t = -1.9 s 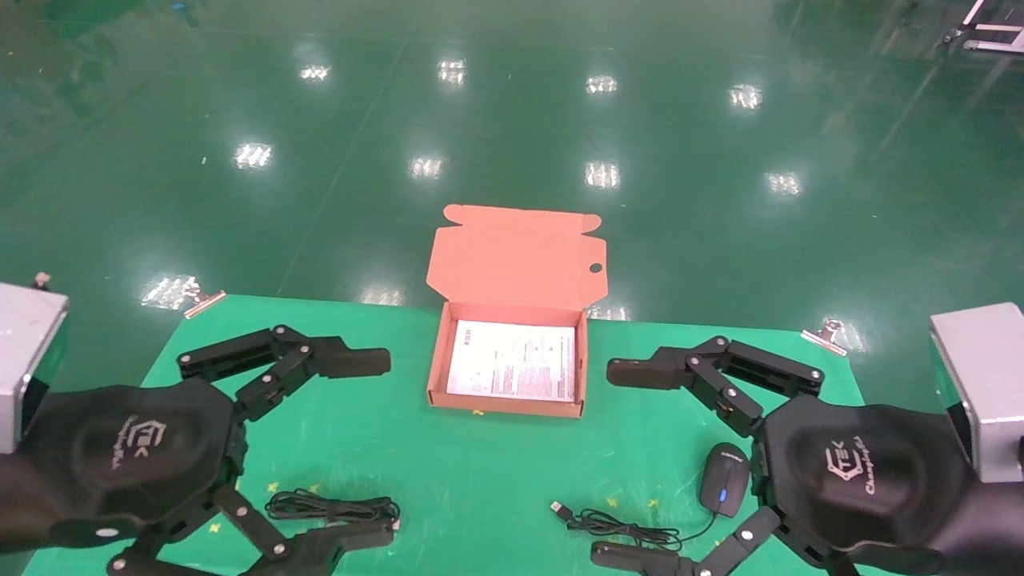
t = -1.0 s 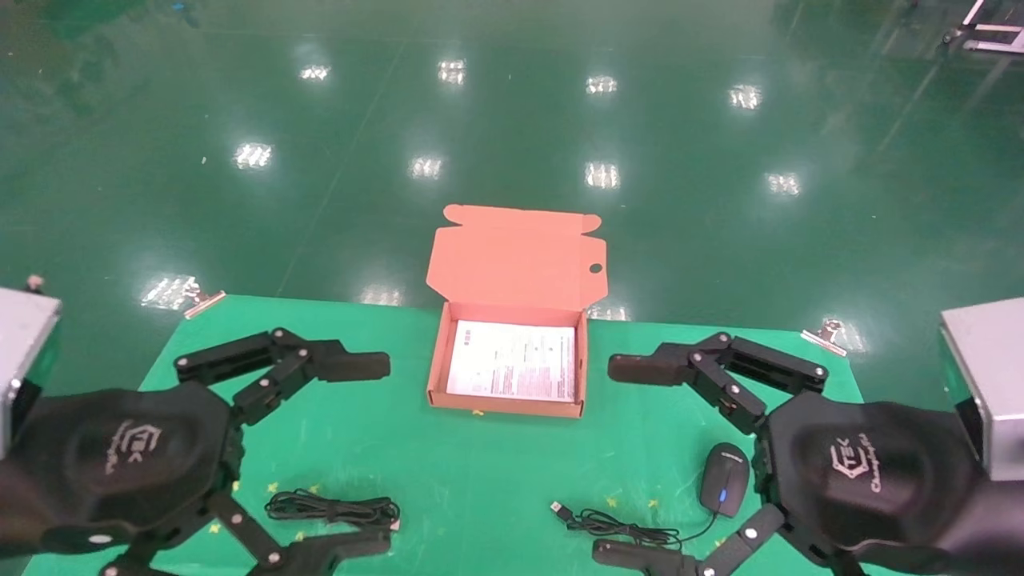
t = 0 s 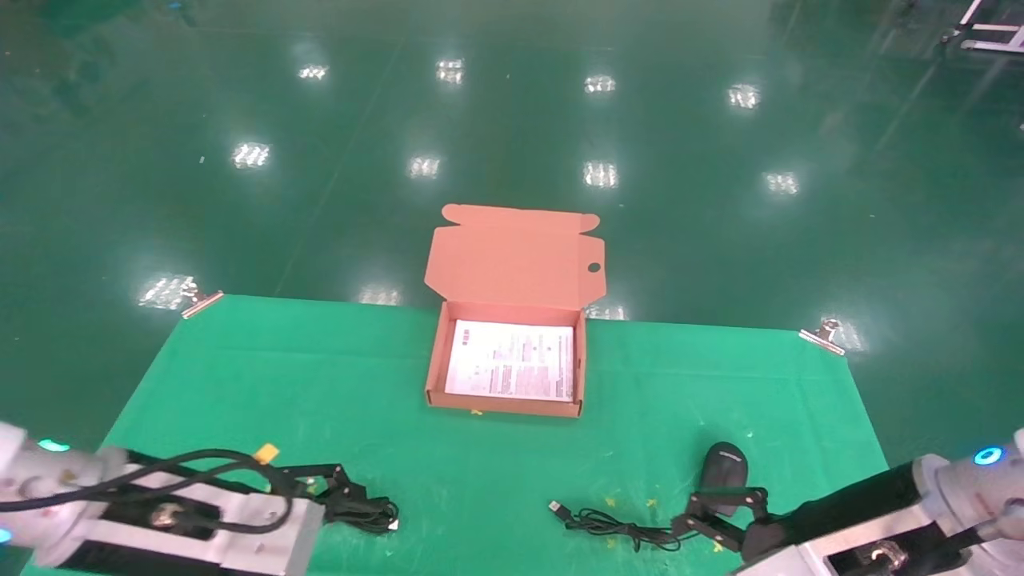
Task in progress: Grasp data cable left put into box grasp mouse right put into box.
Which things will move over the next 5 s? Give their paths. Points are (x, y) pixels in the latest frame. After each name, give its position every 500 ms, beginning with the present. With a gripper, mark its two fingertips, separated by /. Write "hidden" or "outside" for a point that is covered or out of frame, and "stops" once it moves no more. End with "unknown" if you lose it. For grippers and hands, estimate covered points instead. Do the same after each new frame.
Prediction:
bundled black data cable: (334, 510) (334, 510) (334, 510) (334, 510) (334, 510) (335, 510) (335, 510) (336, 509) (337, 499) (318, 426) (328, 289)
black wired mouse: (723, 480) (723, 480) (723, 480) (723, 480) (723, 480) (723, 480) (723, 480) (723, 480) (723, 480) (738, 439) (651, 314)
robot's left gripper: outside/(383, 525) outside/(353, 518) outside/(339, 504) (336, 556)/(336, 492) (330, 546)/(328, 485) (321, 542)/(318, 482) (322, 540)/(320, 485) (324, 531)/(323, 495) (325, 519)/(325, 505) (305, 465)/(305, 456) (322, 312)/(322, 304)
robot's right gripper: outside/(660, 554) outside/(699, 561) outside/(682, 535) outside/(660, 525) outside/(641, 515) (657, 572)/(638, 507) (654, 569)/(638, 511) (648, 557)/(638, 523) (644, 546)/(641, 534) (669, 472)/(668, 468) (642, 252)/(642, 247)

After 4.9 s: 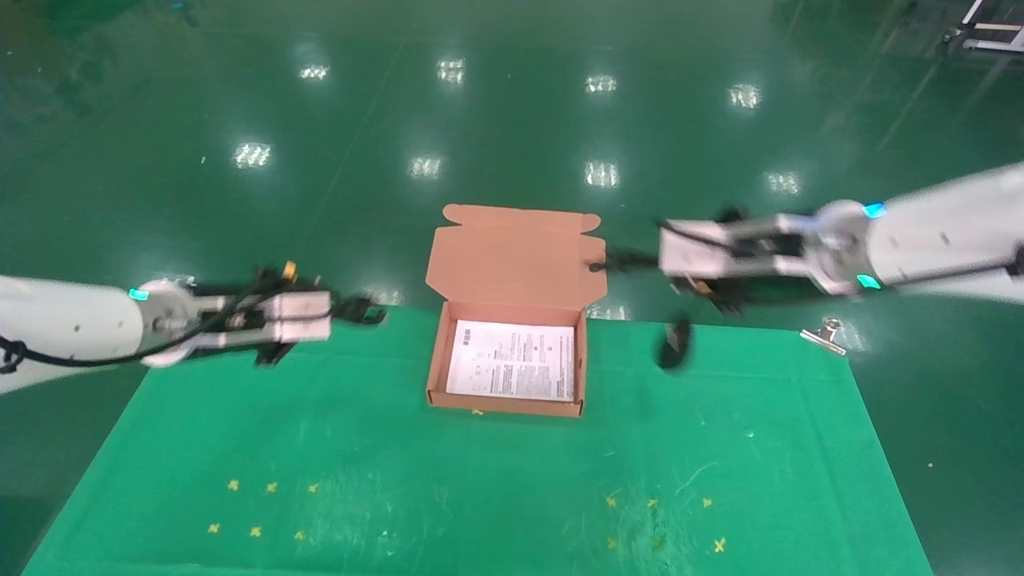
bundled black data cable: (315, 312) (378, 195) (369, 176) (334, 196) (295, 222) (283, 227) (283, 227) (283, 227) (309, 245) (380, 289) (470, 325)
black wired mouse: (674, 344) (558, 195) (564, 211) (543, 244) (517, 302) (489, 345) (485, 362) (486, 370) (485, 375) stops
robot's left gripper: (310, 344)/(310, 336) (359, 212)/(358, 203) (356, 174)/(354, 165) (322, 216)/(321, 208) (272, 241)/(271, 232) (267, 242)/(266, 234) (267, 242)/(266, 234) (267, 242)/(266, 234) (289, 258)/(289, 250) (372, 295)/(371, 288) (452, 326)/(452, 320)
robot's right gripper: (663, 297)/(663, 293) (551, 121)/(552, 115) (527, 111)/(528, 106) (513, 168)/(513, 164) (498, 228)/(498, 224) (470, 283)/(470, 279) (477, 305)/(478, 301) (505, 342)/(507, 338) (512, 346)/(514, 339) (557, 316)/(565, 296) (628, 310)/(646, 266)

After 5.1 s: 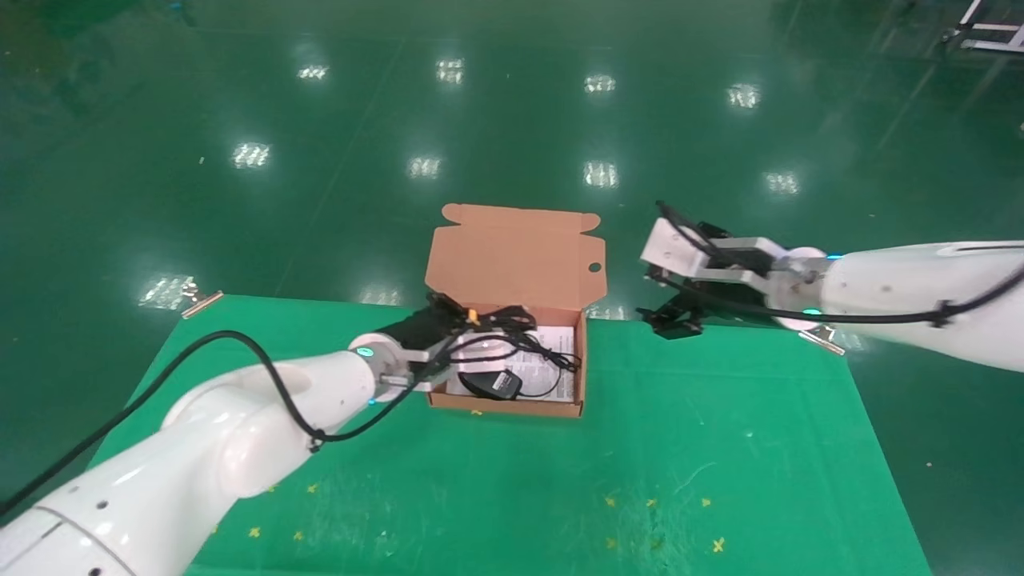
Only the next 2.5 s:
bundled black data cable: (483, 331) (522, 346) (517, 354) (509, 365) stops
robot's left gripper: (464, 331)/(464, 324) (498, 347)/(498, 340) (499, 351)/(499, 342) (485, 307)/(484, 284) (451, 257)/(435, 212) (451, 330)/(422, 281)
robot's right gripper: (640, 312)/(658, 264) (674, 318)/(696, 258) (678, 318)/(699, 257) (687, 285)/(708, 221) (696, 264)/(714, 195) (644, 362)/(665, 297)

